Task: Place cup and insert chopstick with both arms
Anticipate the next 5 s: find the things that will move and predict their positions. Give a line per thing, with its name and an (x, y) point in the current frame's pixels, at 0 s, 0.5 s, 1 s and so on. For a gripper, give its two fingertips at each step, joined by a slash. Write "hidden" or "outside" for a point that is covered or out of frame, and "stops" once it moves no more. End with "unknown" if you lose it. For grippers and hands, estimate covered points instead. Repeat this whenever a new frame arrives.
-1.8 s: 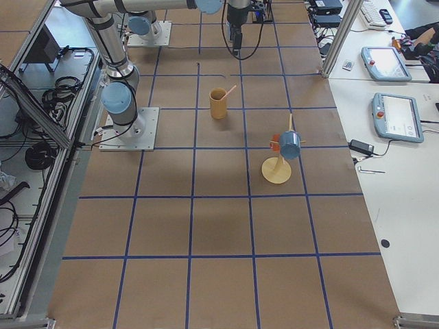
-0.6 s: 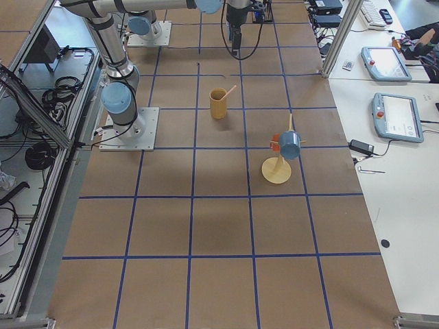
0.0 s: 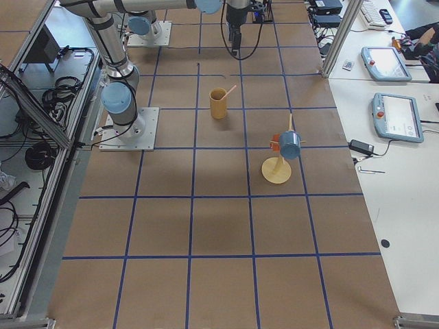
black gripper: (235, 56)/(235, 52) (234, 56)/(234, 52) (234, 56)/(234, 52) (234, 56)/(234, 53) (235, 59)/(235, 55) (236, 62)/(236, 58) (235, 76)/(235, 72) (233, 87)/(233, 84) (233, 89)/(233, 85) stops

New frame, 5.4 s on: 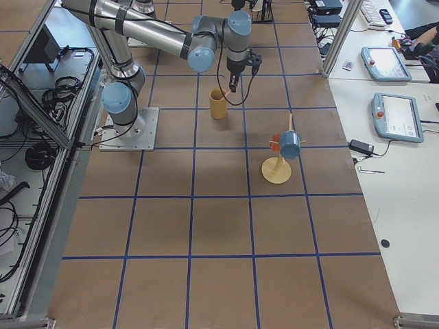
pink chopstick: (224, 97) (225, 96) (225, 95) (229, 88) (235, 79) (239, 67) (242, 54) (243, 46) stops
black gripper: (233, 93)/(233, 88) (234, 90)/(234, 87) (236, 87)/(236, 85) (240, 77)/(240, 75) (246, 65)/(246, 63) (250, 53)/(250, 51) (251, 40)/(251, 38) (251, 31)/(251, 29) (250, 28)/(250, 26) stops

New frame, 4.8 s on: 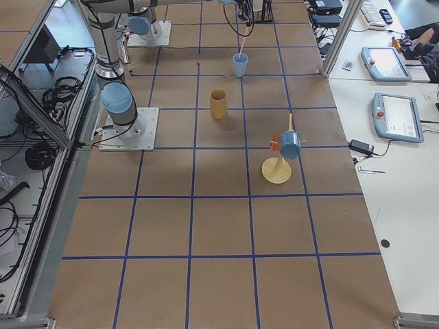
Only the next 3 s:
pink chopstick: (244, 42) (244, 46) (244, 53) (242, 63) stops
black gripper: (248, 26)/(248, 24) (247, 29)/(247, 27) (246, 32)/(246, 29) (246, 33)/(245, 30) (243, 36)/(243, 33) (237, 44)/(237, 40) (231, 50)/(231, 47)

